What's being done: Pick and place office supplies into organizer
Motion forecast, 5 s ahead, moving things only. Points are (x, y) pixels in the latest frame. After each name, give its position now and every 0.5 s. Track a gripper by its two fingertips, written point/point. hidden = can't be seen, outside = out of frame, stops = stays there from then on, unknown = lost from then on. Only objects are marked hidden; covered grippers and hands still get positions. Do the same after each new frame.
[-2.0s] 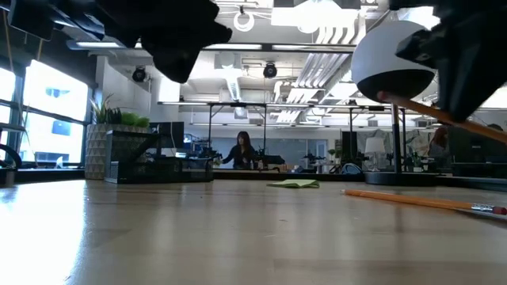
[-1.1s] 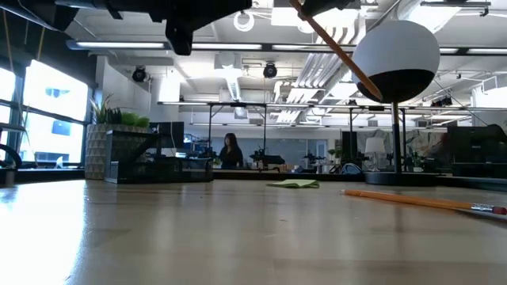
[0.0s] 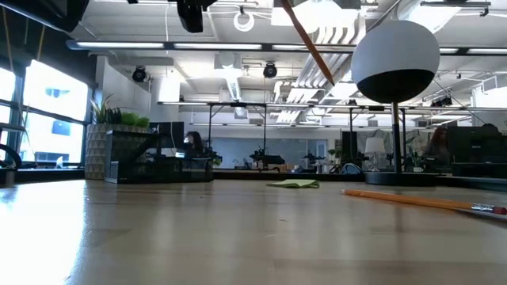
orange pencil: (303, 34) (300, 32) (298, 33) (298, 37) (250, 48) (186, 79) (162, 91) (151, 93) (137, 100) (128, 108) (120, 124)
robot's left gripper: outside outside outside outside (251, 3)/(251, 3) (185, 40)/(185, 40) (166, 60)/(166, 60) (151, 47)/(151, 47) (139, 64)/(140, 64) (135, 74)/(136, 74) (132, 76)/(139, 77)
robot's right gripper: outside outside outside outside (300, 15)/(293, 26) (285, 37)/(278, 50) (262, 43)/(260, 50) (264, 56)/(262, 62) (263, 55)/(262, 63) (263, 55)/(262, 64) (266, 62)/(265, 70)

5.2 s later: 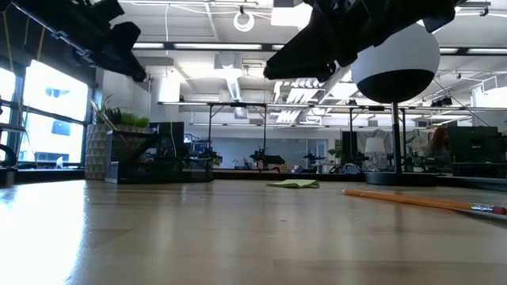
robot's left gripper: (135, 73)/(143, 73) (173, 40)/(173, 33) (219, 47)/(216, 40) (225, 46)/(222, 39) (220, 60)/(218, 55) (223, 55)/(218, 52) (260, 39)/(256, 36) (332, 46)/(323, 47) (327, 88)/(319, 90) (301, 113)/(293, 115) (301, 112)/(296, 111)
robot's right gripper: (268, 66)/(267, 74) (281, 81)/(277, 86) (408, 101)/(390, 103) (457, 153)/(424, 148) (430, 175)/(401, 169) (422, 145)/(397, 141) (461, 138)/(454, 141) outside (479, 166)/(485, 170) (455, 207)/(462, 204) (452, 196)/(456, 195)

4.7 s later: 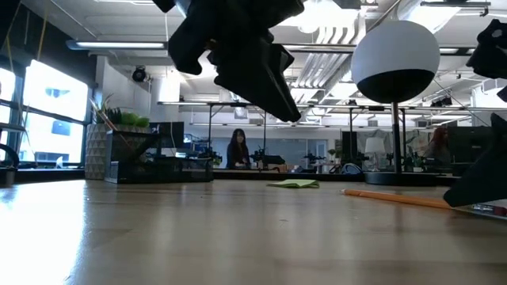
orange pencil: (425, 202) (421, 201) (417, 201) (416, 201) (416, 159) (415, 117) (412, 97) (408, 91) (403, 85) (400, 84) (399, 84)
robot's left gripper: (296, 118)/(289, 119) (314, 100)/(308, 97) (312, 98)/(305, 95) (312, 98)/(305, 96) (312, 98)/(305, 96) (340, 66)/(334, 75) (364, 73)/(359, 87) (373, 73)/(370, 87) (369, 86)/(365, 100) stops
robot's right gripper: (450, 202)/(457, 199) (451, 198)/(454, 197) (458, 213)/(461, 211) (471, 213)/(472, 211) (475, 172)/(476, 172) (472, 109)/(473, 110) (453, 85)/(454, 86) (441, 79)/(442, 81) (439, 77)/(440, 79) stops

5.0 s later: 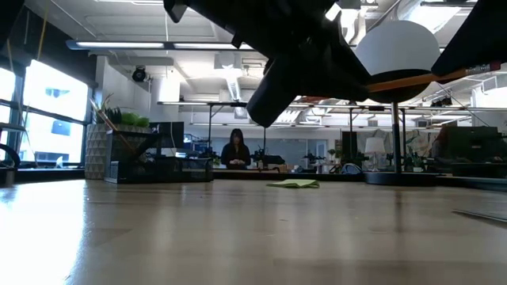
orange pencil: (399, 84) (398, 83) (354, 75) (310, 66) (229, 56) (161, 52) (152, 55) (151, 69) (147, 83) (145, 86) (147, 82)
robot's left gripper: (369, 83)/(366, 97) (366, 97)/(365, 100) (354, 109)/(354, 110) (304, 84)/(304, 84) (202, 33)/(202, 32) (166, 57)/(166, 57) (158, 59)/(158, 59) (155, 73)/(156, 73) (150, 87)/(150, 87) (151, 88)/(151, 88) (154, 83)/(154, 83)
robot's right gripper: (438, 75)/(439, 77) (437, 73)/(438, 75) (440, 70)/(443, 81) outside/(469, 20) outside/(410, 11) (349, 51)/(357, 53) (335, 94)/(340, 91) (231, 48)/(232, 53) (219, 53)/(221, 56) (196, 18)/(198, 21) (165, 23)/(172, 32)

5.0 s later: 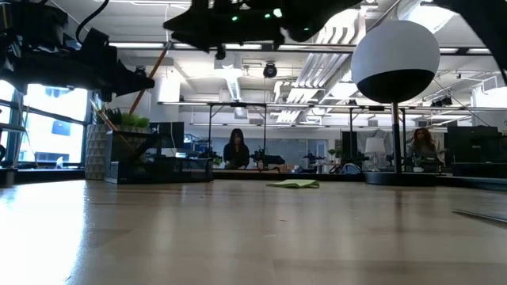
orange pencil: (147, 82) (149, 84) (148, 81) (148, 80) (148, 84) (153, 101) (156, 114) (156, 123) (154, 134) (154, 139) (154, 139)
robot's left gripper: (154, 83)/(154, 83) (154, 89)/(155, 89) (155, 82)/(155, 82) (155, 80)/(155, 80) (152, 82)/(154, 81) (150, 79)/(158, 76) (146, 44)/(150, 39) (137, 21)/(139, 14) (138, 24)/(139, 17) (139, 25)/(138, 17) (140, 18)/(136, 10)
robot's right gripper: (165, 23)/(172, 32) (148, 33)/(156, 39) (163, 36)/(170, 42) (156, 39)/(161, 44) (156, 38)/(156, 38) (162, 54)/(163, 54) (159, 85)/(160, 85) (156, 94)/(157, 95) (151, 85)/(158, 91) (200, 60)/(202, 66) (281, 60)/(276, 68)

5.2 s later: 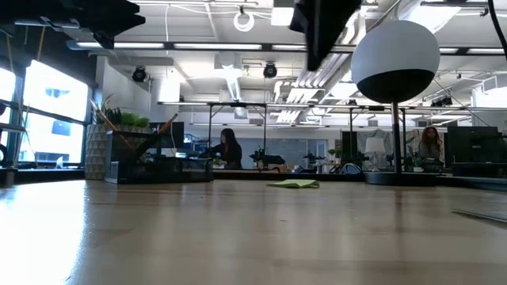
blue-handled scissors: (497, 219) (497, 219) (497, 219) (498, 218) (487, 216) (440, 229) (439, 229) (439, 229) (437, 228) (428, 226) (440, 230)
robot's left gripper: (143, 19)/(139, 10) (185, 10)/(180, 2) outside outside outside outside outside stops
robot's right gripper: (316, 61)/(308, 71) outside outside outside outside (283, 159)/(272, 144) (472, 131)/(405, 131) outside/(453, 208) outside/(431, 205) (496, 263)/(397, 231) (452, 263)/(393, 242)

